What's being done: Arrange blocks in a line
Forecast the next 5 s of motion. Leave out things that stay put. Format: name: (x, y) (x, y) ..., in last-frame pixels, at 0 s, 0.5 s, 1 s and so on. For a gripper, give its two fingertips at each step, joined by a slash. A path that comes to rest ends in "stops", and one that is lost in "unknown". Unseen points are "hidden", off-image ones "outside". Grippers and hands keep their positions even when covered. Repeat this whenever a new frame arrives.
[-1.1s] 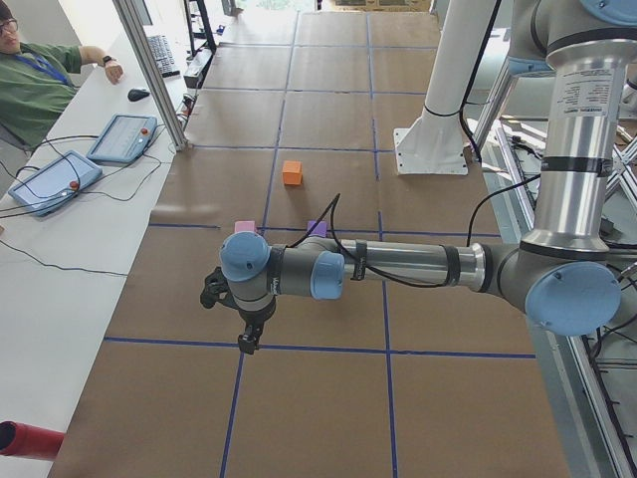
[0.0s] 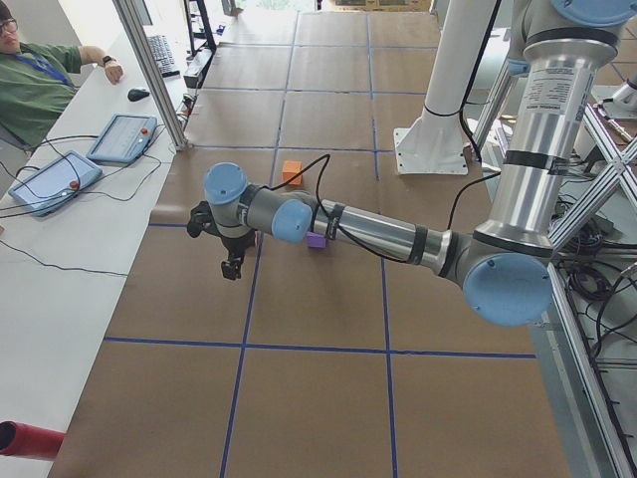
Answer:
orange block: (292, 172) (292, 172) (292, 172) (292, 172) (291, 172) (290, 173) (287, 184) (281, 208) (275, 231) stops
black robot gripper: (231, 279)/(237, 272) (249, 224)/(253, 218) (265, 186)/(268, 180) (277, 181)/(280, 175) (286, 179)/(287, 171) (288, 181)/(290, 172) (285, 193)/(287, 183) (278, 217)/(281, 207) (271, 240)/(274, 230) (249, 261)/(252, 251) (227, 282)/(231, 273)

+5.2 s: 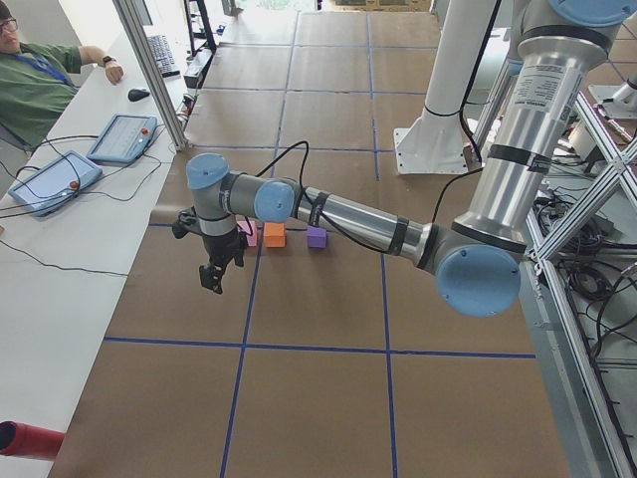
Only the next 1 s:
black robot gripper: (217, 293)/(221, 283) (230, 322)/(236, 313) (243, 350)/(250, 342)

